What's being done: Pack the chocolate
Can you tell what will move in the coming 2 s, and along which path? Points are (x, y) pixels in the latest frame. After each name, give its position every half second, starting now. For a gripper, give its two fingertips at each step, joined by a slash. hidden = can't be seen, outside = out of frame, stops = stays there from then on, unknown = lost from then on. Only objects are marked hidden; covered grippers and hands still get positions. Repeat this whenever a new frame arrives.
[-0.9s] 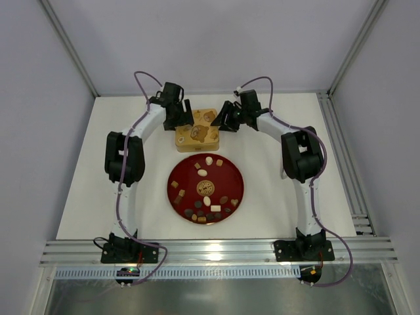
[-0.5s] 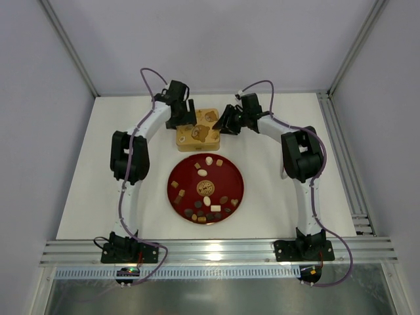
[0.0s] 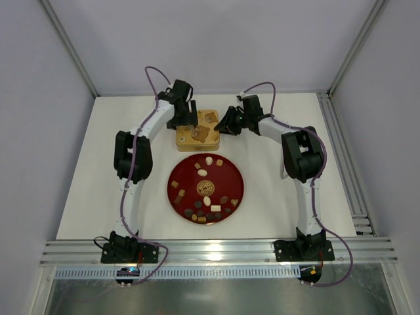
robot's left gripper: (178, 129)/(195, 126) (178, 131)/(194, 127) (177, 132)/(194, 126) (173, 132)/(191, 127) (163, 126)/(182, 121)
robot's right gripper: (215, 129)/(219, 132) (215, 131)/(220, 134) (214, 130)/(222, 133) (214, 124)/(224, 128) (223, 108)/(239, 113)

